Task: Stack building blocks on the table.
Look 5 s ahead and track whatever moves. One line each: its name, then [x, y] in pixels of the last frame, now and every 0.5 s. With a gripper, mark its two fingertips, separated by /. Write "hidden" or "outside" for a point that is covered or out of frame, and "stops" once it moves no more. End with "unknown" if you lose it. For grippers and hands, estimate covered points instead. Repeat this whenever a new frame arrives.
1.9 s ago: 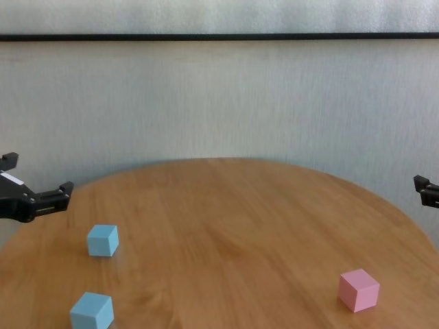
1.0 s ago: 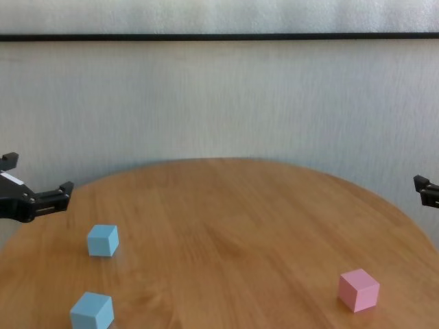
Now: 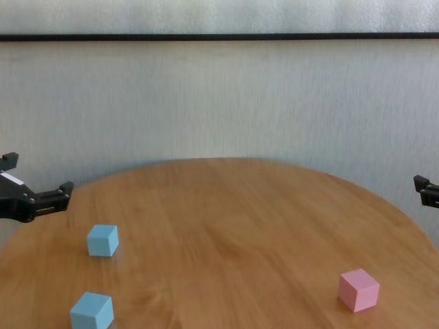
robot's left gripper: [24, 154]/[74, 183] [40, 181]/[84, 210] [46, 218]/[86, 244] [50, 244]/[93, 265] [53, 248]/[100, 268] [59, 264]/[108, 284] [68, 277]/[117, 298] [71, 283]/[120, 304] [65, 286]/[114, 306] stops

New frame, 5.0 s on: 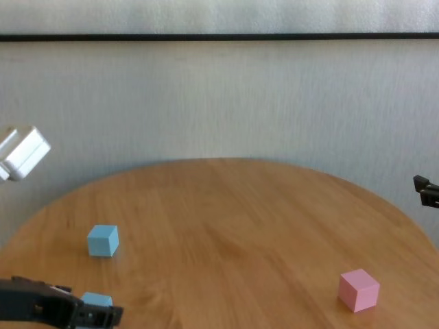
light blue cube: [92, 313] [90, 312] [88, 310] [85, 309] [99, 293] [136, 273] [173, 265] [201, 275] [209, 282] [207, 287] [206, 291]
robot's left gripper: [68, 288]/[116, 306] [67, 285]/[114, 303] [72, 287]/[111, 301] [82, 286]/[106, 295] [99, 265]/[116, 275] [140, 244]/[155, 256] [180, 245]/[195, 259] [208, 253]/[223, 267] [211, 258]/[226, 273] [209, 257]/[226, 275] [204, 247]/[233, 276]

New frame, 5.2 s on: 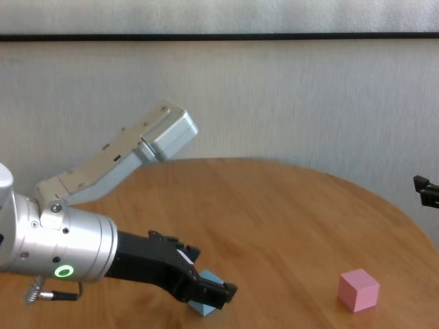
robot's left gripper: [201, 233]/[235, 264] [149, 186]/[192, 212] [68, 167]/[114, 191] [51, 153]/[99, 176] stops
robot's right gripper: [413, 180]/outside [413, 180]/outside [413, 180]/outside [412, 180]/outside [418, 176]/outside [415, 193]/outside [383, 236]/outside [361, 275]/[416, 259] [347, 290]/[401, 273] [335, 291]/[387, 274] [330, 292]/[381, 274]

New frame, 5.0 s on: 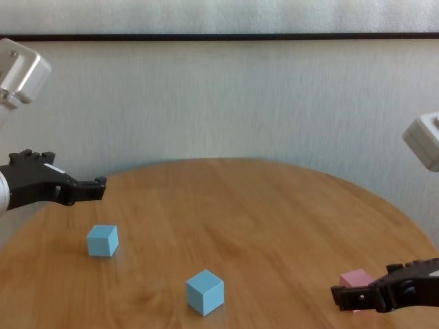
pink cube: [359, 290] [359, 290] [359, 290] [359, 290] [359, 290] [359, 289] [358, 288] [333, 252] [278, 226] [242, 232] [226, 246]
robot's right gripper: [330, 292]/[381, 274] [328, 293]/[379, 275] [327, 292]/[377, 275] [326, 290]/[376, 274] [328, 289]/[373, 275] [336, 287]/[366, 277] [337, 279]/[357, 273] [307, 241]/[325, 234] [257, 221]/[274, 212] [216, 236]/[233, 225] [201, 253]/[219, 241]

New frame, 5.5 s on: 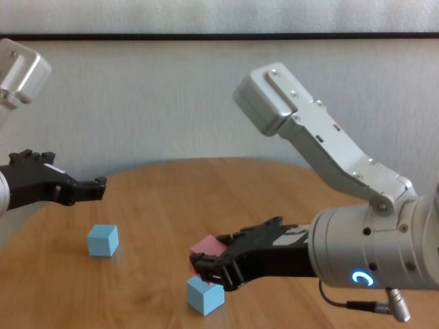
pink cube: [209, 259] [209, 261] [208, 263] [207, 265] [204, 267] [202, 268] [201, 268] [202, 267] [201, 271] stops
robot's right gripper: [191, 261]/[210, 249] [189, 266]/[208, 254] [188, 266]/[207, 254] [187, 265]/[206, 254] [185, 266]/[204, 255] [183, 266]/[202, 255] [182, 266]/[201, 255] [182, 266]/[202, 255] [176, 269]/[207, 251] [169, 265]/[215, 239] [187, 218]/[238, 192]

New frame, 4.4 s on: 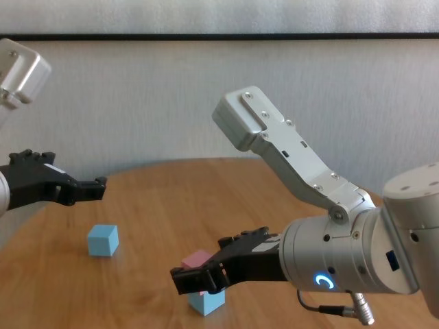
robot's left gripper: [52, 152]/[100, 175] [52, 152]/[100, 175] [52, 152]/[100, 175] [52, 152]/[100, 175] [56, 152]/[103, 176] [68, 157]/[116, 176] [72, 176]/[122, 189] [68, 192]/[118, 203] [75, 194]/[124, 203] [75, 200]/[124, 208] [74, 209]/[123, 216]
robot's right gripper: [170, 268]/[213, 244] [179, 232]/[230, 206] [229, 164]/[281, 140] [271, 134]/[324, 106] [275, 131]/[328, 100] [274, 131]/[327, 102] stops

